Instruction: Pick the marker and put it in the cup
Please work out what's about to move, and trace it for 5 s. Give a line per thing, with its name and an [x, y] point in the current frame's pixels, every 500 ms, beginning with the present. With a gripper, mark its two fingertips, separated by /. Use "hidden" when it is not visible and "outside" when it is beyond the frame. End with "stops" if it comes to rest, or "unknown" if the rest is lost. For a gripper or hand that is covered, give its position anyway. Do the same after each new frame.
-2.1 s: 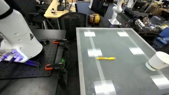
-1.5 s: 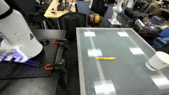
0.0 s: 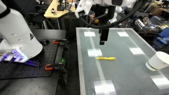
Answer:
yellow marker: [106, 58] [106, 58] [106, 58] [106, 58] [106, 58] [106, 58] [106, 58] [106, 58] [106, 58] [107, 57] [115, 51]
gripper: [102, 44]/[101, 34] [105, 55]/[103, 44] [107, 60]/[104, 49] [107, 60]/[105, 49] [110, 59]/[106, 48] [110, 60]/[106, 50] [110, 61]/[107, 52] [109, 61]/[107, 55] [109, 59]/[108, 58] [110, 58]/[109, 56] [118, 51]/[117, 50]

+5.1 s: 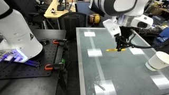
yellow marker: [116, 50] [123, 43] [130, 36] [137, 33] [143, 33] [149, 33] [158, 36] [164, 41] [167, 44] [167, 46] [168, 48]
gripper: [119, 51]/[118, 49] [128, 44]/[126, 42] [136, 35]/[135, 34] [137, 34]/[135, 33] [142, 34]/[140, 33] [153, 33]/[150, 33] [162, 36]/[160, 35] outside outside outside outside

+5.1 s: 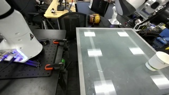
yellow marker: [168, 48] [167, 51] [167, 52] [167, 53] [167, 54] [167, 56] [167, 57] [167, 58] [167, 59] [167, 61] [167, 61]

